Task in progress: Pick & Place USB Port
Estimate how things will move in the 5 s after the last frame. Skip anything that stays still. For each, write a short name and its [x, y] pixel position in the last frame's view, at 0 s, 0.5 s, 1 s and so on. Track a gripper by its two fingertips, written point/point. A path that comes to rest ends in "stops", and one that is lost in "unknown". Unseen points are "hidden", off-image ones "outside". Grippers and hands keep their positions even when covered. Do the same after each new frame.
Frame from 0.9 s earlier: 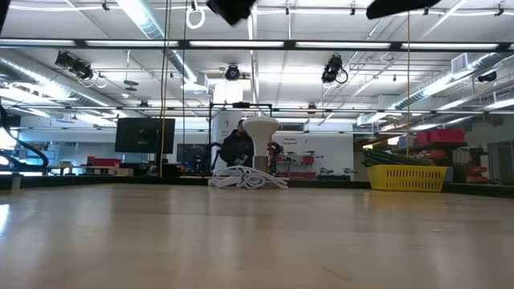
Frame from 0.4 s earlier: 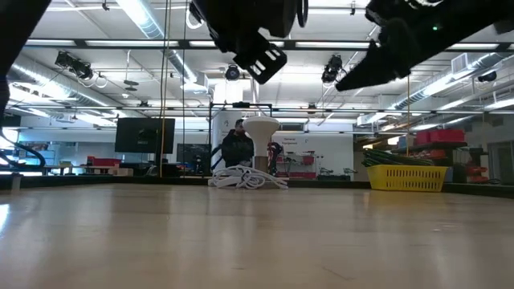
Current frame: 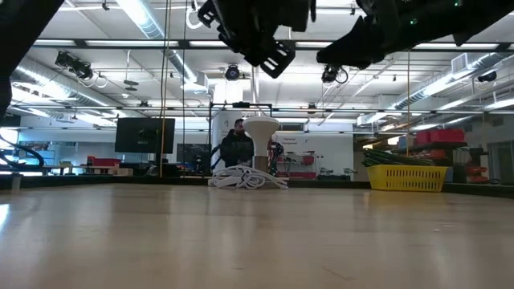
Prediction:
robot's left gripper: [244, 52]/[253, 60] [269, 62]/[275, 67] [312, 62]/[315, 63] [328, 55]/[330, 54] [296, 48]/[297, 47] [227, 38]/[228, 37] [161, 53]/[160, 51] [143, 78]/[143, 76] [138, 89]/[138, 87] [134, 94]/[135, 92] [135, 88]/[136, 86]
robot's right gripper: [318, 55]/[318, 59] [317, 66]/[315, 70] [326, 71]/[324, 75] [338, 63]/[336, 67] [345, 67]/[342, 72] [365, 58]/[358, 65] [371, 74]/[365, 80] [373, 96]/[370, 103] [375, 102]/[373, 108] [377, 89]/[376, 95] [390, 56]/[389, 62]

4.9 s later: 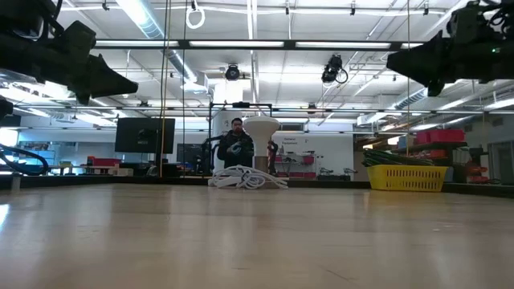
robot's left gripper: [135, 89]/[136, 88] [133, 74]/[134, 73] [133, 66]/[133, 64] [143, 81]/[143, 79] [140, 77]/[139, 75] [136, 74]/[134, 72] [128, 68]/[125, 66] stops
robot's right gripper: [386, 60]/[385, 66] [401, 48]/[400, 54] [401, 63]/[400, 69] [401, 67]/[400, 72] [408, 75]/[404, 80] [422, 73]/[414, 80] stops

